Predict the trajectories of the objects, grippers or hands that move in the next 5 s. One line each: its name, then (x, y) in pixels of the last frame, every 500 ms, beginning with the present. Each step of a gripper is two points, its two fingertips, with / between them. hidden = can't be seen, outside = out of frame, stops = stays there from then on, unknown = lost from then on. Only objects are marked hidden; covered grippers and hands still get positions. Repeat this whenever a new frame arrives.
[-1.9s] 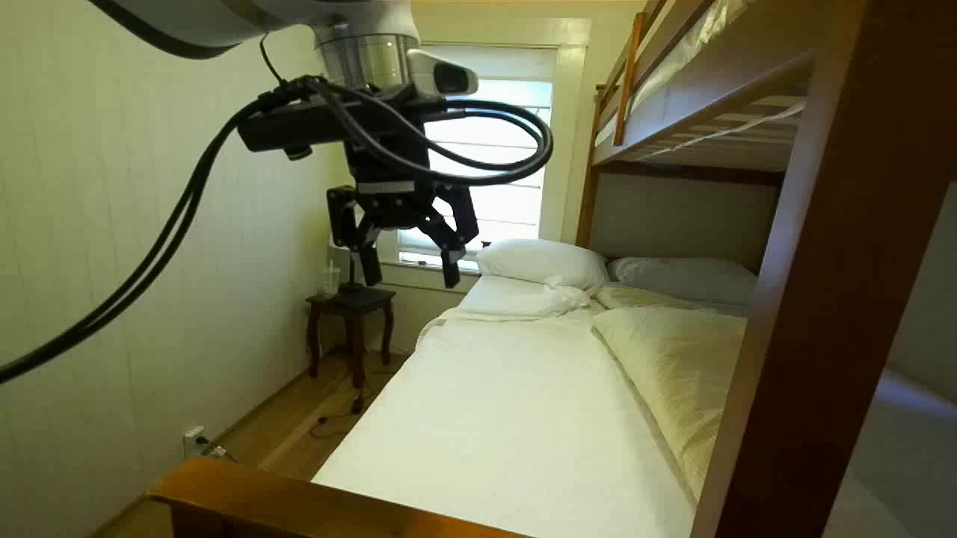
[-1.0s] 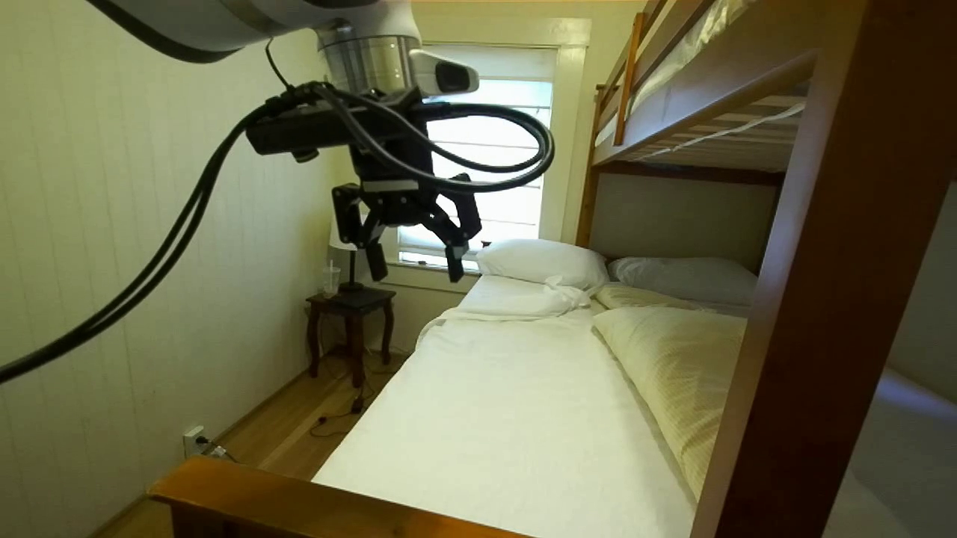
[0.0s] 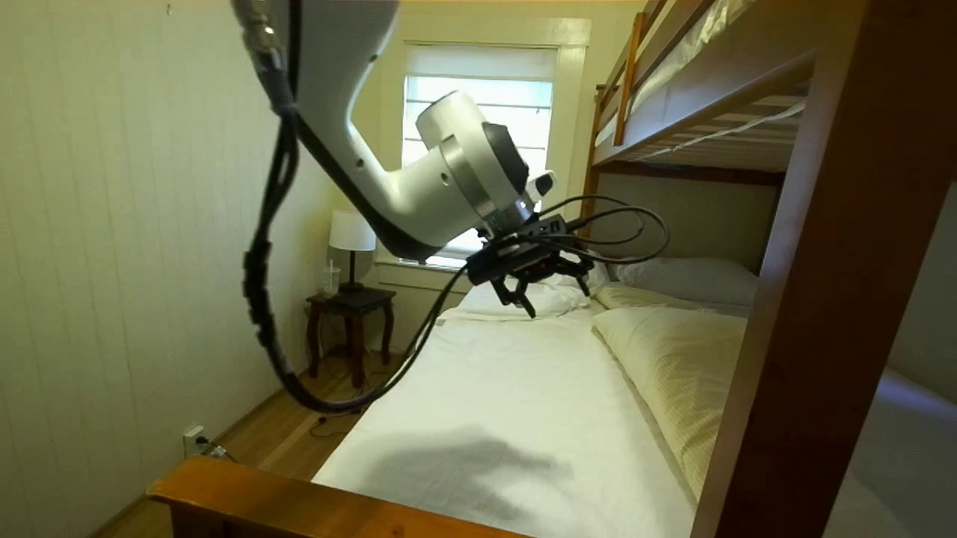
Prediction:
gripper: (584, 293)/(535, 313) (612, 304)/(564, 322) (624, 309)/(578, 327) (655, 345)/(611, 360) (683, 375)/(639, 387) (698, 379)/(651, 386) (736, 396)/(686, 385) (744, 429)/(705, 404) (717, 447)/(703, 433) (706, 438)/(705, 437) (630, 396)/(629, 395)

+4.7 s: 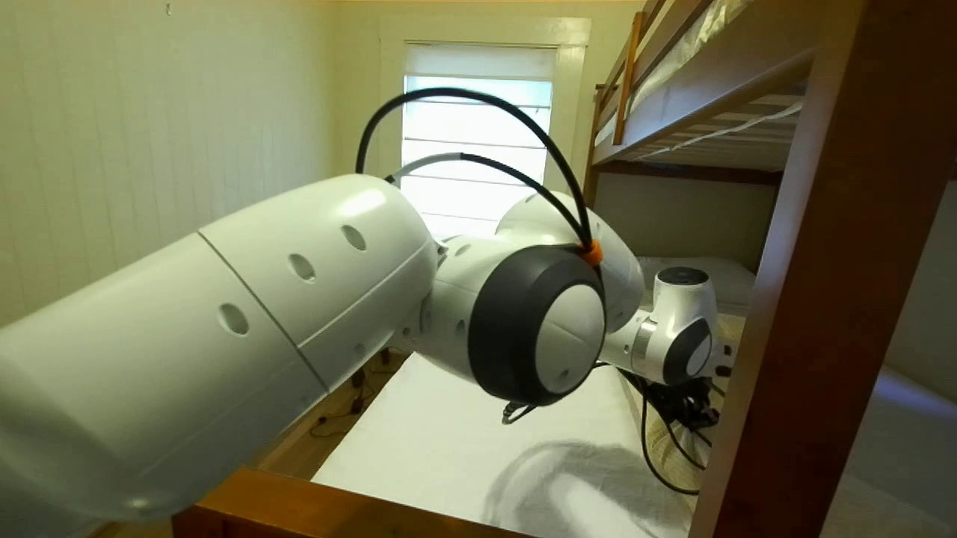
yellow striped duvet: (698, 393) (693, 395) (688, 399) (684, 407) (681, 409) (677, 409) stops
gripper: (691, 430)/(690, 428) (616, 388)/(615, 387) (613, 399)/(612, 398) (593, 441)/(592, 439) (569, 402)/(552, 381) (639, 367)/(597, 345) (658, 366)/(614, 345) (750, 385)/(704, 361) (764, 430)/(733, 409) (735, 470)/(726, 462) (704, 445)/(703, 444)

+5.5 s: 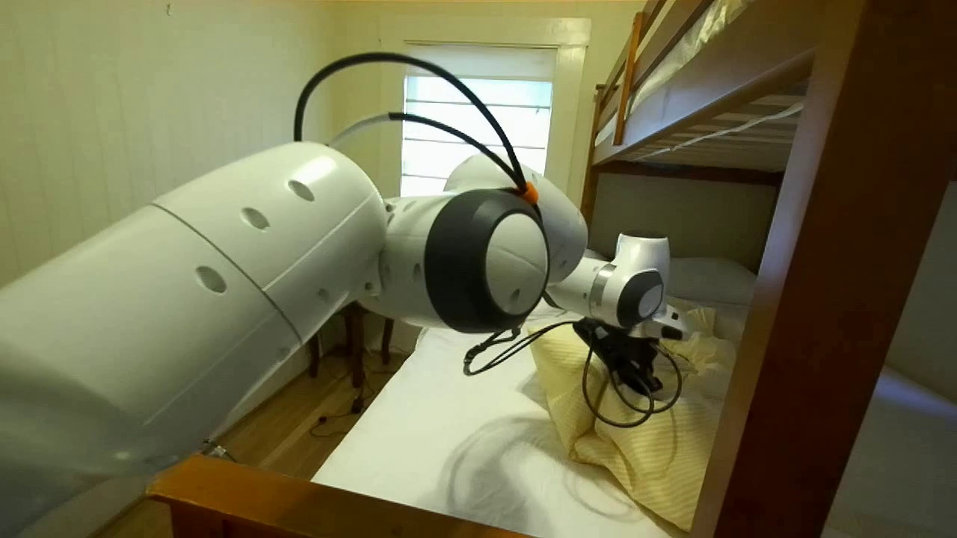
yellow striped duvet: (661, 408) (660, 409) (656, 409) (650, 407) (638, 408) (636, 414) stops
gripper: (635, 406)/(634, 405) (619, 425)/(618, 423) (602, 449)/(601, 448) (550, 431)/(549, 430) (496, 435)/(495, 434) (491, 446)/(479, 429) (541, 405)/(508, 378) (599, 400)/(562, 371) (635, 449)/(596, 418) (646, 459)/(604, 431) (673, 468)/(629, 436)

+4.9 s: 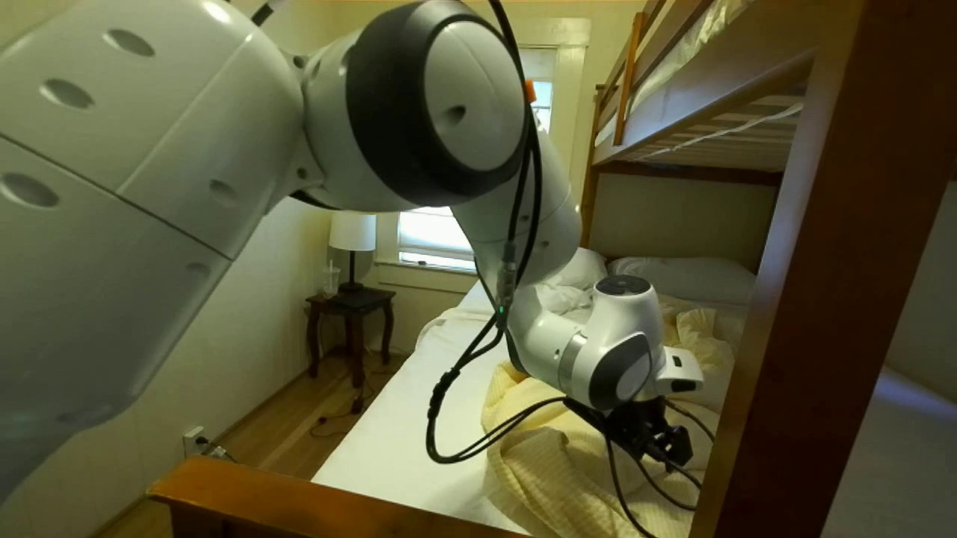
yellow striped duvet: (632, 418) (632, 419) (632, 419) (632, 420) (630, 420) (625, 417) (618, 414) (603, 407) (590, 409) (577, 417) (570, 424)
gripper: (668, 466)/(624, 436) (668, 478)/(634, 442) (652, 468)/(637, 451) (613, 440)/(611, 438) (544, 408)/(542, 406) (536, 406)/(533, 404) (437, 335)/(435, 334) (386, 297)/(384, 295) (359, 310)/(357, 308) (301, 374)/(299, 373) (269, 416)/(265, 413)

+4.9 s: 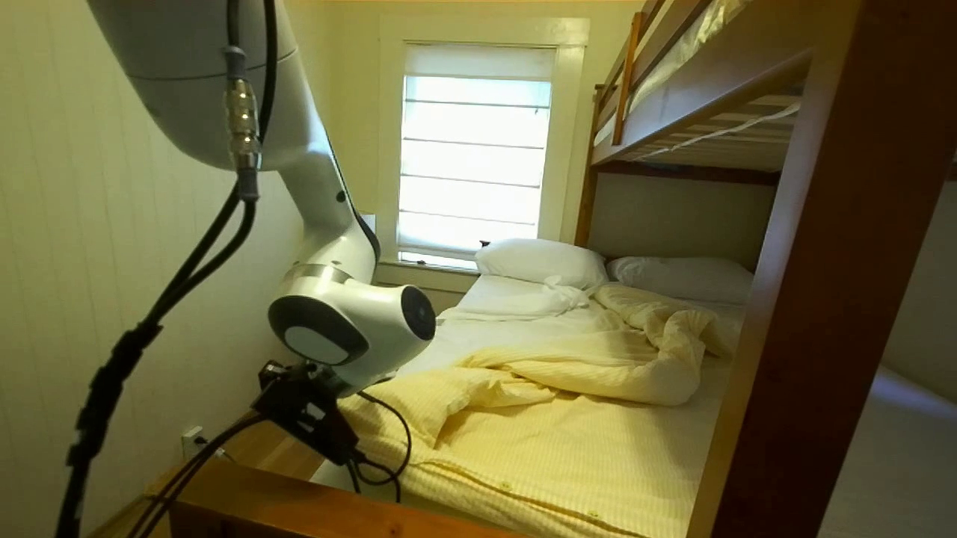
gripper: (271, 414)/(268, 412) (274, 412)/(246, 395) (304, 380)/(247, 356) (315, 346)/(252, 335) (306, 345)/(241, 345) (362, 325)/(304, 346) (387, 299)/(339, 330) (395, 295)/(348, 333) (389, 313)/(361, 335) (380, 321)/(370, 330) (394, 304)/(360, 333)

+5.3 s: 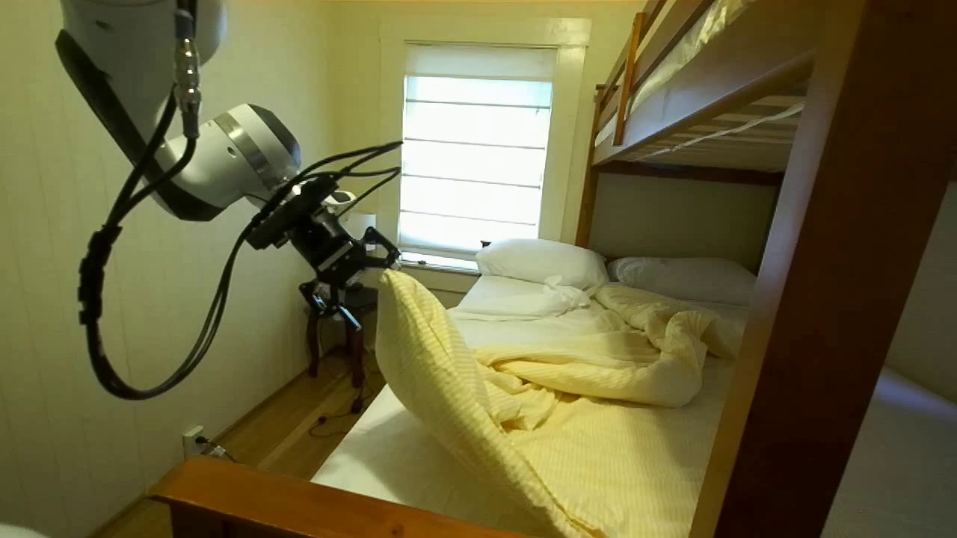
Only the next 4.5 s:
yellow striped duvet: (577, 402) (587, 367) (584, 368) (588, 368) (574, 396) (556, 423) (550, 429) stops
gripper: (405, 286)/(363, 325) (423, 183)/(393, 239) (406, 227)/(360, 284) (434, 196)/(395, 254) (379, 275)/(322, 325) (319, 341)/(257, 369) (311, 355)/(253, 366) (376, 309)/(326, 313) (374, 313)/(326, 317) (485, 344)/(444, 338)

